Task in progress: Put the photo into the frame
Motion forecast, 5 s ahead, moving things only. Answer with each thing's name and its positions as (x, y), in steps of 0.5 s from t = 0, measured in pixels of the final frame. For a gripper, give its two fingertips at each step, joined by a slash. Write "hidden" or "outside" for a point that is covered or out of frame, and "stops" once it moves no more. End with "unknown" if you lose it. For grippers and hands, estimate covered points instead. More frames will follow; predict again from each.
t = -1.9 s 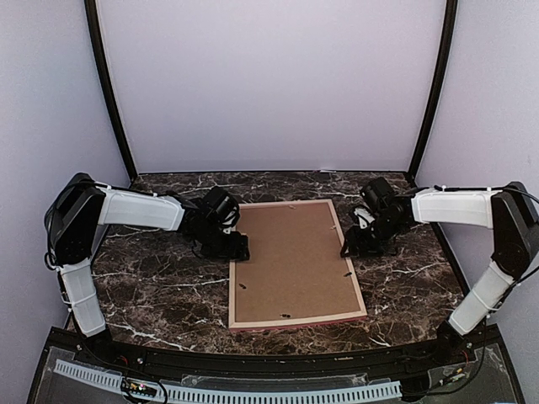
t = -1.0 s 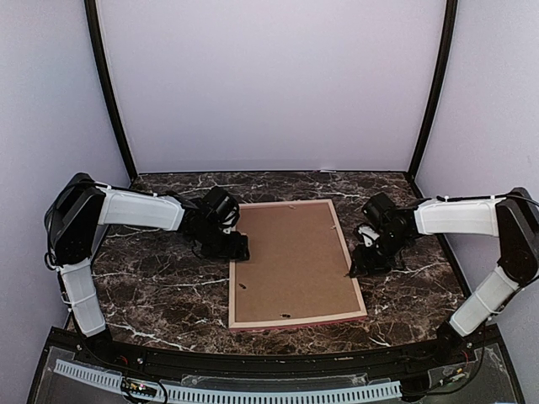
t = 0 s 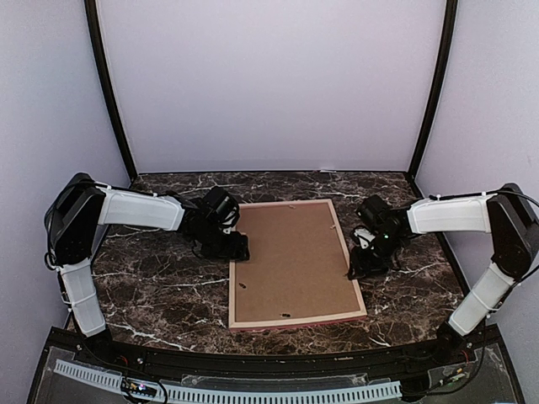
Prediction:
robot's left gripper: (226, 257)/(248, 257) (226, 257)/(247, 257) (228, 259)/(242, 260) (230, 258)/(237, 258) stops
robot's right gripper: (350, 277)/(364, 276) (350, 273)/(363, 272) (350, 273)/(362, 272) (350, 272)/(362, 271) (350, 271)/(361, 270) (347, 261)/(360, 260) (341, 249)/(357, 248) (333, 218)/(349, 218) (336, 232)/(352, 232) stops

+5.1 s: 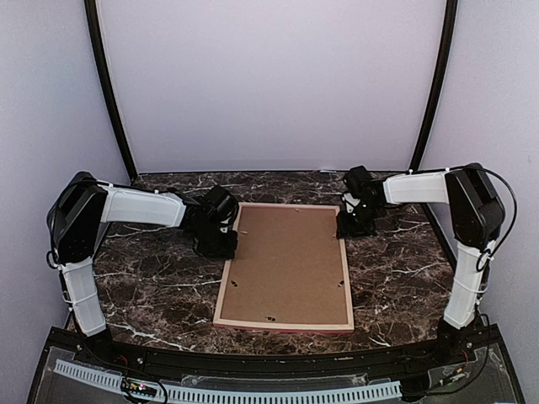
robot's left gripper: (228, 256)/(233, 257) (228, 256)/(233, 256) (228, 256)/(233, 256) (228, 256)/(233, 256) (228, 259)/(237, 259) (227, 243)/(249, 242) (229, 232)/(251, 232) (230, 234)/(247, 234) (231, 236)/(244, 236) stops
robot's right gripper: (338, 236)/(353, 235) (338, 232)/(353, 232) (339, 228)/(354, 227) (340, 246)/(354, 248) (341, 251)/(346, 251) stops

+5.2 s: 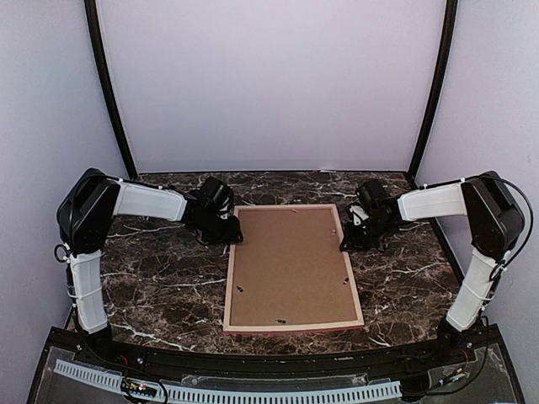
robot's left gripper: (229, 241)/(242, 240) (226, 242)/(238, 239) (227, 241)/(237, 239) (229, 240)/(235, 239) (226, 234)/(239, 233) (224, 232)/(239, 232) (223, 236)/(242, 235) (226, 264)/(249, 267) (222, 280)/(243, 284) (225, 282)/(240, 284) (225, 283)/(237, 285)

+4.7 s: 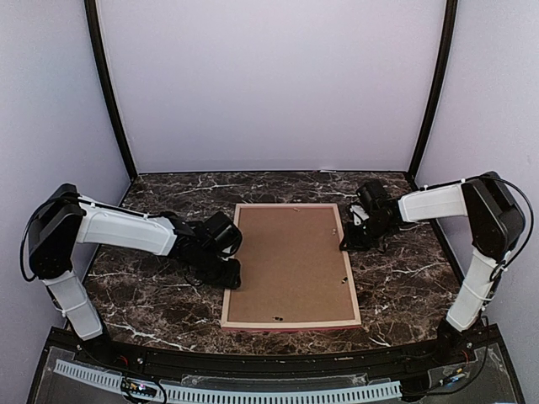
robot's left gripper: (225, 282)/(239, 284) (224, 284)/(235, 286) (224, 286)/(234, 287) (215, 284)/(237, 286) (224, 260)/(242, 261) (230, 260)/(240, 260) stops
robot's right gripper: (341, 248)/(345, 249) (341, 248)/(345, 249) (341, 248)/(346, 249) (341, 248)/(346, 249) (342, 251)/(349, 251) (346, 260)/(360, 261) (346, 282)/(360, 283) stops

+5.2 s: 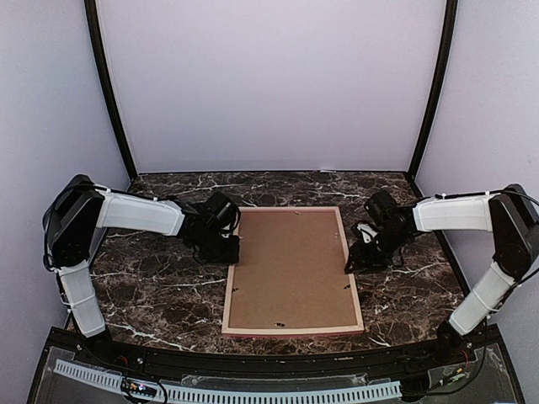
robot's left gripper: (228, 260)/(237, 260) (227, 260)/(236, 260) (227, 260)/(236, 260) (227, 260)/(236, 260) (227, 260)/(236, 261) (227, 261)/(236, 261) (226, 261)/(237, 261) (220, 256)/(243, 256) (212, 226)/(237, 227) (214, 210)/(236, 216) (225, 212)/(240, 219)
robot's right gripper: (346, 271)/(361, 272) (334, 232)/(350, 234) (333, 232)/(347, 234) (335, 232)/(344, 233) (336, 234)/(343, 233) (334, 236)/(346, 236) (338, 248)/(352, 249) (344, 256)/(348, 256) (331, 243)/(335, 242) (314, 237)/(327, 231) (332, 245)/(348, 241)

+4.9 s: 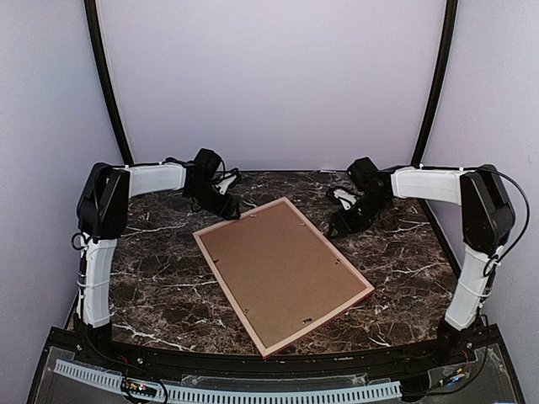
wooden picture frame with brown backing: (280, 272) (280, 272) (283, 266) (274, 264) (290, 279) stops
robot's left gripper: (224, 211)/(239, 217) (230, 219)/(238, 222) (221, 225)/(226, 226) (197, 253)/(204, 253) (200, 286)/(220, 285) (204, 254)/(229, 256) (205, 254)/(225, 257) (209, 258)/(221, 261) (209, 259)/(218, 261) (208, 259)/(224, 262) (199, 267)/(216, 269)
robot's right gripper: (328, 238)/(343, 233) (342, 249)/(359, 247) (353, 249)/(373, 249) (352, 259)/(371, 263) (354, 261)/(369, 263) (359, 259)/(365, 259) (357, 257)/(362, 258) (357, 257)/(362, 258) (357, 257)/(362, 258) (357, 257)/(363, 258) (356, 257)/(369, 257)

